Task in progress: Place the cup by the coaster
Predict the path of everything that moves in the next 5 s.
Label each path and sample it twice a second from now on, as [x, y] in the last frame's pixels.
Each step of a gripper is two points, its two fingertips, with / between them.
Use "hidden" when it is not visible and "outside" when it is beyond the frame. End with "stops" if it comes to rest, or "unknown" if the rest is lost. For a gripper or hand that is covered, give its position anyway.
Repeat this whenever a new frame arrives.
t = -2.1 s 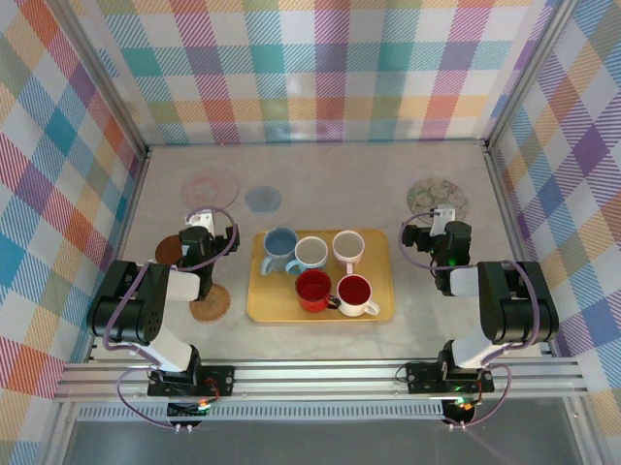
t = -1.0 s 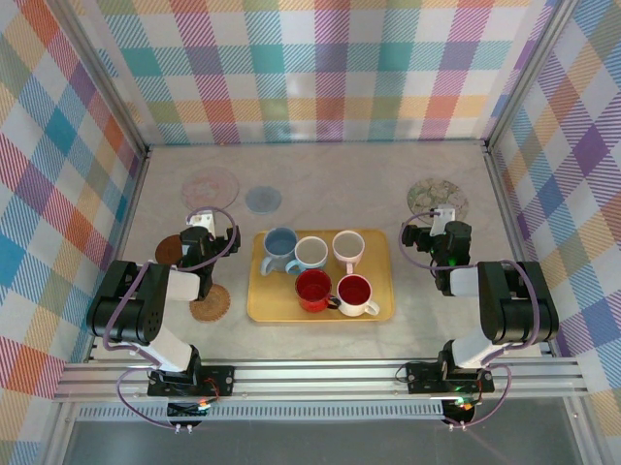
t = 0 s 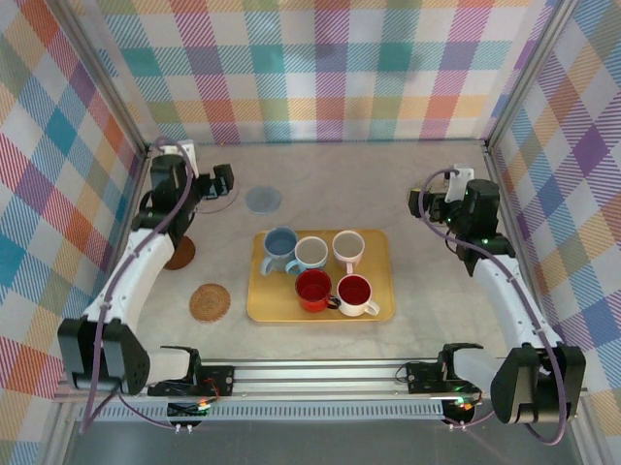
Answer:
small blue-grey round coaster: [263, 200] [263, 200] [263, 200] [263, 199] [266, 199] [287, 199] [313, 202] [320, 202] stops
robot's left gripper: [188, 174]/[224, 169] [233, 186]/[261, 185] [251, 188]/[264, 187] [256, 195]/[257, 195] [260, 199]/[261, 199] [284, 198]/[285, 198] [311, 201]/[311, 201] [321, 193]/[322, 193] [291, 158]/[292, 158] [269, 184]/[273, 184] [259, 189]/[275, 188]
robot's right gripper: [416, 192]/[451, 191] [391, 192]/[422, 187] [370, 197]/[399, 190] [363, 199]/[391, 191] [360, 201]/[389, 194] [360, 202]/[388, 195] [358, 200]/[387, 193] [357, 199]/[381, 196] [346, 200]/[357, 199] [331, 203]/[333, 203] [319, 207]/[320, 207]

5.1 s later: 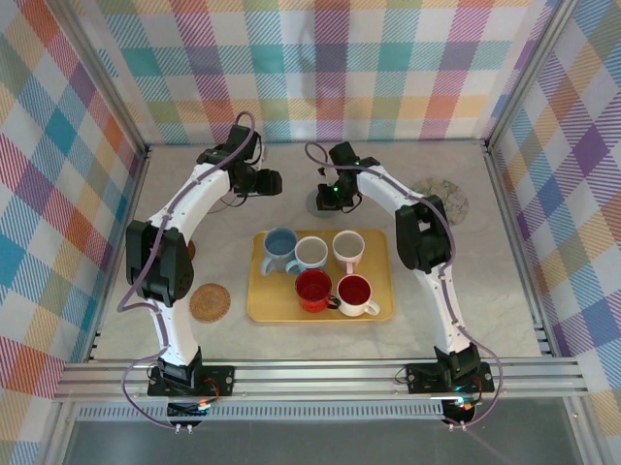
small blue-grey round coaster: [323, 202] [325, 202] [335, 202] [348, 201] [357, 201] [362, 201] stops
robot's left gripper: [256, 190]/[276, 189] [244, 188]/[277, 187] [254, 186]/[287, 189] [254, 185]/[287, 188] [258, 186]/[290, 190] [259, 184]/[292, 188] [260, 186]/[292, 190] [263, 180]/[295, 184] [263, 184]/[295, 188] stops
robot's right gripper: [320, 208]/[320, 208] [332, 210]/[332, 210] [347, 205]/[347, 205] [360, 203]/[361, 204] [373, 204]/[373, 204] [376, 204]/[376, 204] [376, 203]/[377, 203] [377, 204]/[377, 204] [374, 204]/[375, 204] [376, 204]/[377, 204] [368, 204]/[377, 204]

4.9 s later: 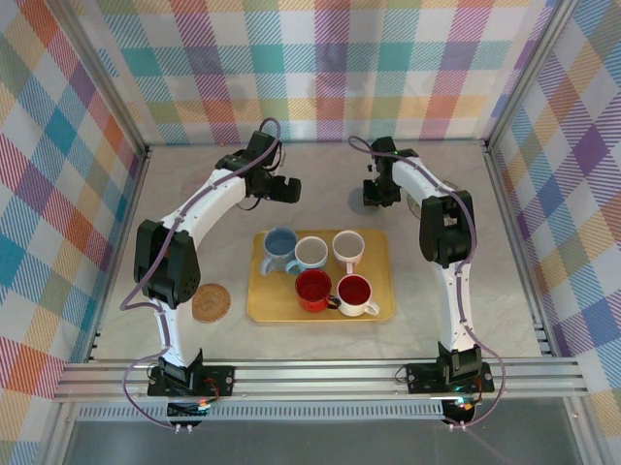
robot's left gripper: [261, 189]/[294, 194] [262, 164]/[296, 168] [235, 158]/[270, 159] [213, 173]/[247, 171] [208, 190]/[240, 188] [211, 197]/[240, 194] [212, 203]/[238, 199] [218, 200]/[235, 198] [220, 199]/[232, 198] [224, 199]/[225, 198] [234, 199]/[235, 199]
robot's right gripper: [369, 204]/[377, 204] [356, 184]/[375, 185] [342, 176]/[365, 177] [338, 193]/[358, 192] [337, 198]/[358, 195] stops

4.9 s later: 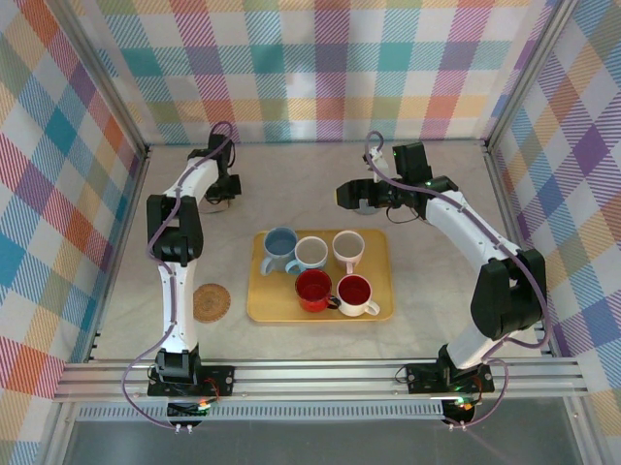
large pink round coaster: [206, 189] [237, 194] [254, 196] [267, 197] [280, 199] [285, 199] stops
robot's left gripper: [229, 198]/[230, 198] [257, 202]/[258, 202] [277, 197]/[278, 197] [292, 204]/[294, 204] [301, 206]/[304, 205] [297, 204]/[313, 203] [275, 189]/[305, 186] [224, 194]/[255, 186] [214, 201]/[245, 193] stops
robot's right gripper: [336, 198]/[359, 195] [337, 199]/[360, 196] [337, 200]/[360, 198] [337, 201]/[362, 200] [338, 205]/[362, 203] [335, 199]/[360, 199] [321, 196]/[349, 193] [311, 198]/[337, 195] [306, 204]/[330, 202] [299, 207]/[321, 204] [298, 206]/[316, 204]

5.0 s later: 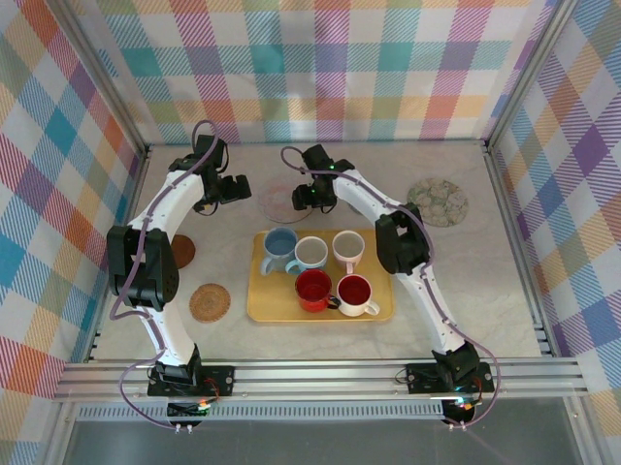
large pink round coaster: [286, 199] [286, 199] [286, 199] [291, 200] [304, 200] [306, 199] [310, 197] stops
robot's left gripper: [211, 203]/[243, 194] [209, 203]/[242, 194] [210, 203]/[242, 194] [212, 202]/[244, 193] [224, 199]/[256, 192] [226, 197]/[258, 191] [227, 199]/[259, 194] [229, 198]/[260, 193] [228, 198]/[260, 192] [228, 197]/[260, 192] [230, 192]/[262, 186]
robot's right gripper: [298, 206]/[316, 204] [306, 208]/[313, 206] [309, 206]/[310, 206] [315, 205]/[315, 205] [327, 204]/[328, 203] [330, 202]/[331, 202] [334, 199]/[335, 199] [338, 196]/[339, 196] [334, 197]/[336, 197] [331, 198]/[340, 197] [325, 199]/[345, 195]

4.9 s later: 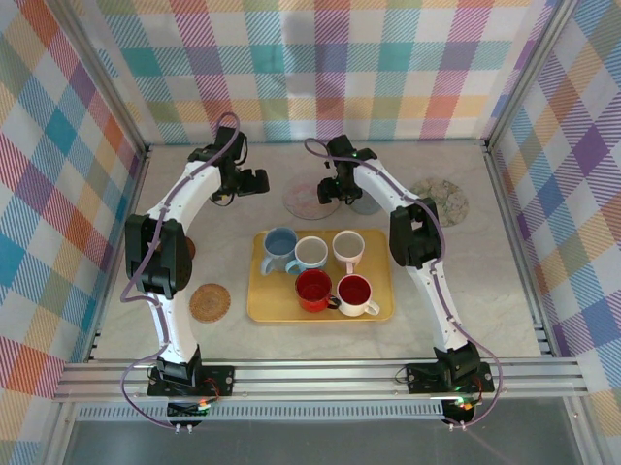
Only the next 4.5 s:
green floral round coaster: [438, 201] [438, 201] [438, 201] [438, 201] [438, 201] [441, 201] [444, 202] [434, 203] [427, 203] [425, 202]
robot's left gripper: [230, 194]/[262, 188] [236, 182]/[269, 179] [272, 169]/[304, 174] [292, 175]/[321, 186] [302, 180]/[330, 192] stops
robot's right gripper: [325, 200]/[345, 196] [329, 179]/[351, 176] [367, 180]/[386, 180] [402, 192]/[422, 195] [407, 204]/[427, 207] [411, 205]/[428, 207] [417, 206]/[423, 206] [405, 206]/[409, 206] [395, 203]/[408, 206] [389, 202]/[404, 205]

